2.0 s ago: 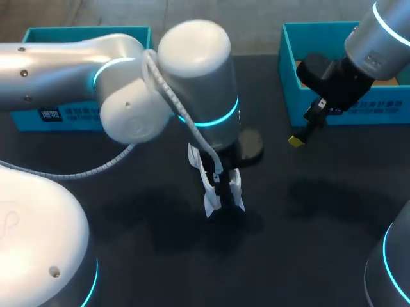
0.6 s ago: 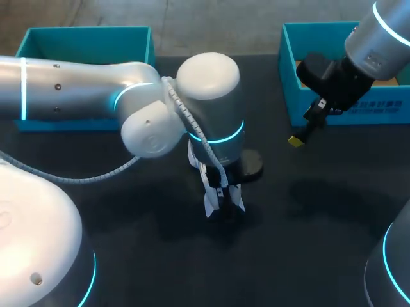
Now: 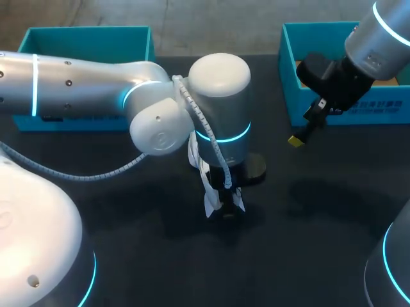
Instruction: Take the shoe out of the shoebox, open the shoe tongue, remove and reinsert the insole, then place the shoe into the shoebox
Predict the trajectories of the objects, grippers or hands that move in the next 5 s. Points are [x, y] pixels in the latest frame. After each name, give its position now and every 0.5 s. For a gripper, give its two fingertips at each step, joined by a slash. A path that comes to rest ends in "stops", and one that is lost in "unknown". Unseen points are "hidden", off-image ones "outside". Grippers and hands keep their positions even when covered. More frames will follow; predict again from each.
white sneaker with beige toe: [216, 170] [218, 170] [217, 155] [211, 132] [204, 111] [201, 103] [201, 102] [201, 102] [188, 91] [148, 80] [108, 68]
robot's left gripper: [225, 199]/[228, 214] [228, 211]/[229, 216] [224, 200]/[224, 205] [215, 177]/[215, 182] [204, 154]/[203, 159] [202, 147]/[202, 152] [202, 147]/[201, 152] [201, 147]/[201, 152] [179, 134]/[177, 139] [135, 116]/[133, 120] [91, 104]/[90, 108]

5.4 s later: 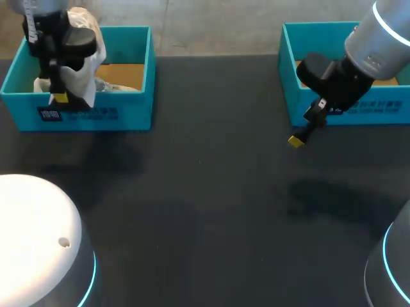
white sneaker with beige toe: [76, 59] [63, 53] [50, 42] [42, 35] [38, 33] [33, 25] [37, 15] [49, 14] [57, 14] stops
robot's left gripper: [65, 97]/[64, 101] [52, 90]/[50, 94] [35, 75]/[34, 79] [34, 71]/[33, 74] [33, 70]/[32, 74] [22, 60]/[21, 63] [26, 44]/[25, 48] [30, 39]/[28, 42] [26, 39]/[22, 42] [24, 40]/[19, 43] [5, 30]/outside

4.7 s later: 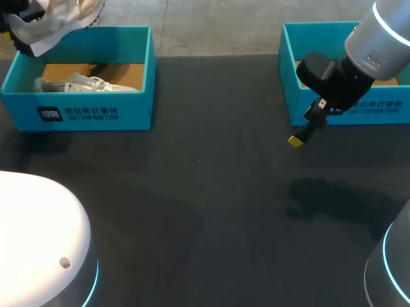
white sneaker with beige toe: [56, 16] [54, 18] [53, 22] [52, 25] [55, 26] [62, 32] [69, 41] [73, 45] [74, 43] [79, 42] [85, 44]
robot's left gripper: [14, 36]/[8, 38] [4, 26]/outside outside outside [0, 22]/outside [11, 29]/[5, 28] [20, 37]/[15, 36] [25, 44]/[19, 43] [25, 41]/[20, 40] [32, 38]/[27, 38] [38, 41]/[33, 41]

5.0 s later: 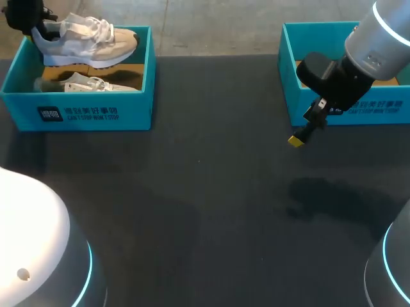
white sneaker with beige toe: [85, 44] [88, 51] [93, 60] [97, 64] [97, 66] stops
robot's left gripper: [38, 41]/[33, 41] [43, 48]/[38, 48] [49, 58]/[44, 57] [54, 64]/[50, 63] [56, 66]/[51, 66] [50, 67]/[45, 66] [56, 67]/[43, 65] [63, 54]/[35, 52] [58, 41]/[30, 41] [58, 43]/[30, 42] [58, 54]/[30, 53]

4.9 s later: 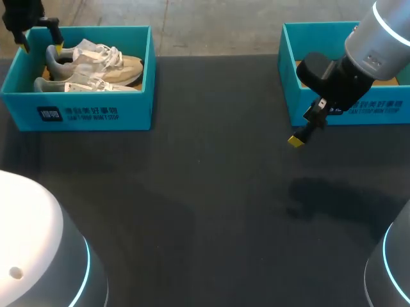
white sneaker with black logo: [87, 98] [87, 98] [87, 98] [87, 98] [87, 98] [87, 98] [87, 98] [87, 97] [82, 85] [75, 70] [68, 60]
robot's left gripper: [57, 52]/[29, 51] [52, 64]/[23, 62] [49, 77]/[19, 75] [48, 87]/[22, 86] [44, 89]/[28, 88] [47, 96]/[29, 94] [49, 101]/[32, 100] [43, 103]/[37, 102] [36, 91]/[31, 90] [27, 73]/[21, 72] [15, 60]/[9, 59]

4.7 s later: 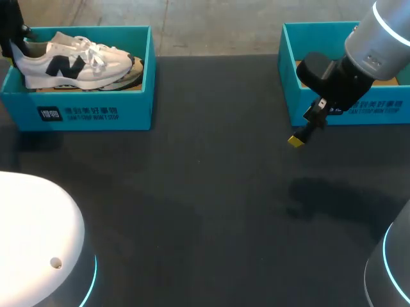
white sneaker with black logo: [73, 65] [64, 56] [58, 52] [58, 53] [57, 54] [67, 59] [79, 66] [93, 73] [110, 81] [127, 89] [145, 95]
robot's left gripper: [22, 66]/[16, 65] [9, 57]/[3, 57] [5, 54]/outside [5, 54]/outside [2, 58]/outside [2, 69]/outside [18, 70]/[12, 70] [35, 77]/[28, 76] [53, 80]/[45, 79] [71, 90]/[64, 89] [84, 96]/[77, 95]

